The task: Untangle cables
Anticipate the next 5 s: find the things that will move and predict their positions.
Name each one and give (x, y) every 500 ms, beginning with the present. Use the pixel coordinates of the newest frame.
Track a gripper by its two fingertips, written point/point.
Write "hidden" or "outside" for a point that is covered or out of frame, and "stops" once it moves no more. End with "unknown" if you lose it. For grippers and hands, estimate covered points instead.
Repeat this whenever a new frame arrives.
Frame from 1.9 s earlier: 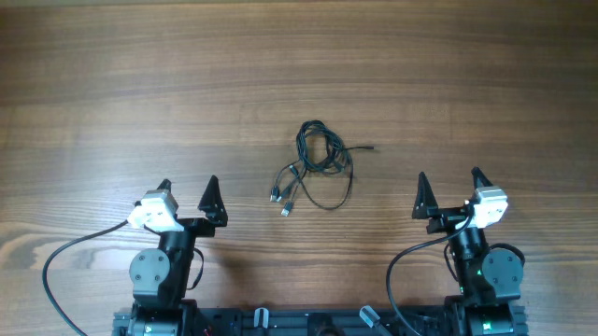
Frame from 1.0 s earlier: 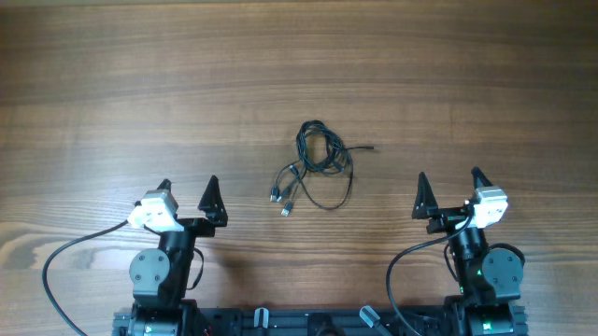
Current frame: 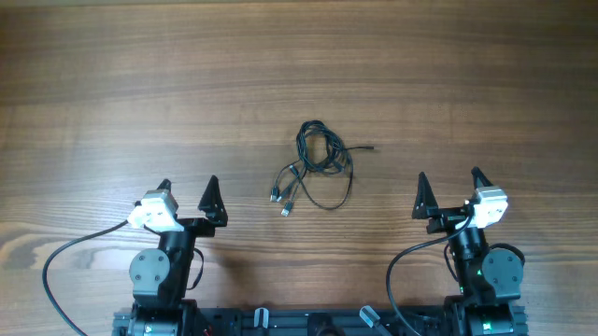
black USB cable: (320, 161) (320, 161) (320, 161) (320, 161) (320, 161) (320, 161) (320, 161) (327, 153) (335, 143) (344, 133) (354, 144)
tangled black cable bundle: (317, 160) (317, 160) (317, 160) (317, 160) (317, 160) (317, 160) (317, 160) (323, 151) (332, 141) (340, 131) (349, 142)
robot's left gripper: (170, 181)/(214, 178) (169, 179)/(213, 177) (138, 160)/(190, 159) (206, 126)/(249, 116) (285, 144)/(297, 141) (277, 125)/(305, 120) (288, 150)/(303, 148) (302, 153)/(309, 152) (309, 151)/(310, 151) (320, 124)/(320, 124) (342, 139)/(342, 140)
robot's right gripper: (423, 174)/(473, 169) (423, 174)/(473, 169) (423, 174)/(472, 169) (423, 174)/(472, 170) (423, 174)/(472, 170) (423, 174)/(472, 170) (423, 174)/(472, 170) (423, 174)/(472, 170) (423, 174)/(472, 170) (400, 188)/(441, 169) (374, 156)/(385, 146)

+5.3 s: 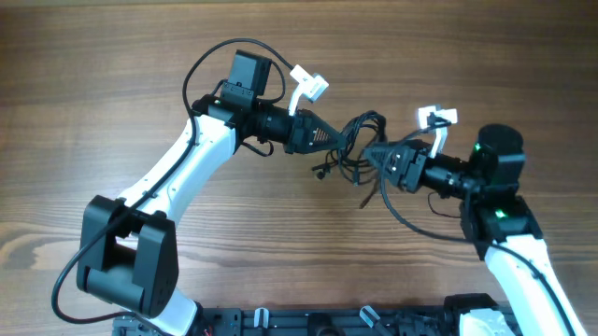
black USB cable: (359, 152) (361, 153) (361, 153) (361, 153) (357, 150) (353, 146) (350, 156) (346, 163) (347, 168) (353, 159) (352, 160)
tangled black cable bundle: (354, 151) (357, 152) (357, 152) (356, 151) (352, 149) (346, 145) (341, 155) (337, 162) (338, 166) (338, 159) (341, 157)
robot's left gripper: (345, 143)/(345, 143) (349, 147)/(349, 147) (349, 148)/(349, 148) (349, 147)/(349, 147) (349, 151)/(351, 152) (329, 142)/(329, 142) (319, 160)/(319, 160) (325, 155)/(325, 155) (335, 158)/(336, 158) (314, 150)/(314, 151) (327, 155)/(327, 155)
robot's right gripper: (366, 150)/(374, 146) (356, 146)/(365, 142) (352, 148)/(360, 145) (353, 136)/(354, 136) (355, 136)/(355, 136) (359, 116)/(359, 116) (404, 112)/(399, 136) (369, 155)/(382, 167) (346, 153)/(349, 154) (391, 125)/(391, 125) (380, 145)/(403, 155)

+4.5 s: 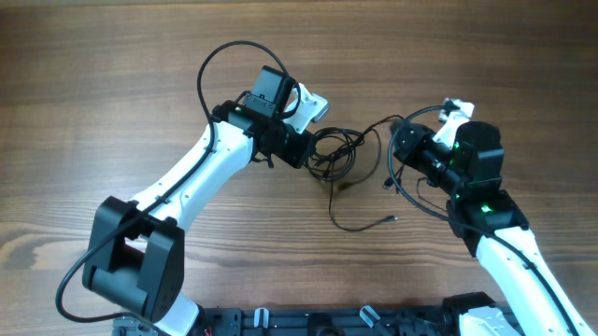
black USB cable: (353, 159) (352, 160) (353, 154) (350, 148) (349, 164) (352, 175) stops
tangled black cable bundle: (338, 159) (341, 157) (344, 148) (341, 143) (341, 159) (350, 172) stops
robot's left gripper: (314, 151)/(314, 151) (327, 155)/(327, 155) (353, 137)/(353, 137) (356, 145)/(356, 145) (340, 151)/(341, 151) (345, 156)/(374, 181) (322, 146)/(341, 150) (327, 161)/(343, 162) (334, 167)/(346, 168) (332, 165)/(341, 166) (334, 161)/(341, 161)
robot's right gripper: (394, 125)/(395, 125) (377, 142)/(400, 151) (359, 173)/(359, 173) (350, 129)/(350, 129) (365, 154)/(366, 155) (382, 155)/(399, 171) (362, 164)/(376, 174) (364, 168)/(371, 173) (361, 171)/(366, 175) stops

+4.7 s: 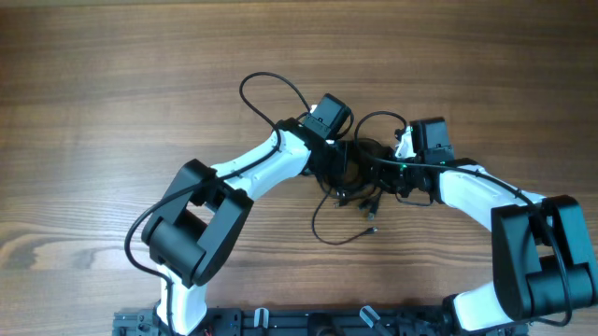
black USB cable: (351, 175) (351, 175) (351, 175) (350, 175) (344, 172) (334, 169) (346, 170) (357, 171) (357, 172) (355, 172) (342, 150)
tangled black cable bundle: (350, 174) (350, 174) (350, 174) (349, 174) (342, 169) (330, 166) (342, 166) (354, 168) (354, 169) (352, 170) (335, 153)
robot's left gripper: (336, 166)/(336, 166) (332, 161)/(343, 161) (333, 165)/(340, 166) (333, 167)/(336, 167) (339, 163)/(339, 163) (273, 115)/(289, 109) (264, 129)/(298, 120) (263, 129)/(300, 120) (258, 126)/(296, 117) (257, 127)/(295, 118) (282, 120)/(316, 112)
robot's right gripper: (360, 171)/(366, 175) (359, 171)/(364, 175) (359, 171)/(364, 175) (359, 171)/(364, 175) (358, 176)/(358, 176) (344, 167)/(344, 167) (350, 151)/(350, 151) (379, 156)/(400, 172) (343, 154)/(353, 154) (343, 165)/(348, 165) (330, 122)/(330, 122)

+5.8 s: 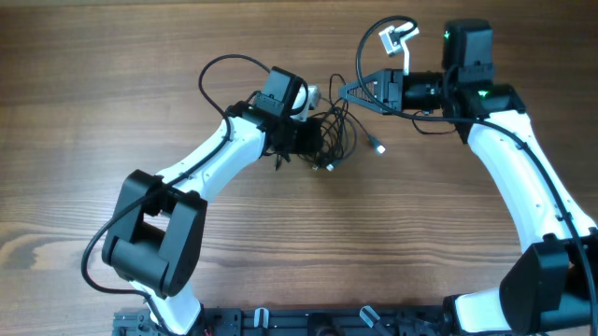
black USB cable: (336, 129) (331, 99) (334, 87) (355, 133) (340, 143) (359, 142) (364, 142) stops
tangled black cable bundle: (324, 140) (256, 111) (213, 104) (250, 151) (254, 155) stops
robot's left gripper: (321, 143)/(324, 143) (250, 107)/(251, 107) (131, 92)/(132, 91) (149, 130)/(178, 99) (212, 122)/(246, 101) (212, 120)/(246, 100) (212, 121)/(246, 100) (212, 123)/(246, 102) (240, 127)/(279, 113) (268, 167)/(308, 155) (287, 178)/(308, 158)
robot's right gripper: (341, 92)/(341, 92) (413, 46)/(414, 45) (525, 56)/(525, 56) (496, 95)/(496, 95) (394, 107)/(426, 114) (332, 157)/(345, 161) (298, 160)/(313, 173) (322, 191)/(337, 203) (327, 197)/(335, 205) (330, 200)/(330, 200) (330, 200)/(330, 200)

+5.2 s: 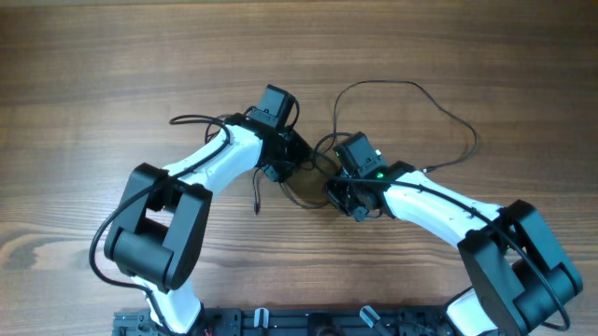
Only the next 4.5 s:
black USB cable: (364, 142) (343, 164) (348, 127) (418, 135) (431, 159) (430, 166) (416, 175) (437, 185) (448, 178) (475, 161)
tangled black cable bundle: (254, 156) (255, 130) (254, 137) (260, 150) (262, 157) stops
robot's left gripper: (296, 172)/(310, 157) (240, 104)/(240, 104) (169, 127)/(169, 126) (166, 135)/(166, 134) (165, 138)/(166, 136) (165, 139)/(167, 136) (155, 157)/(177, 118) stops
robot's right gripper: (330, 200)/(330, 200) (328, 199)/(328, 199) (369, 64)/(369, 64) outside (565, 45)/(565, 45) (487, 102)/(514, 116) (430, 130)/(468, 155) (430, 119)/(473, 139) (357, 175)/(383, 193) (430, 112)/(430, 112)

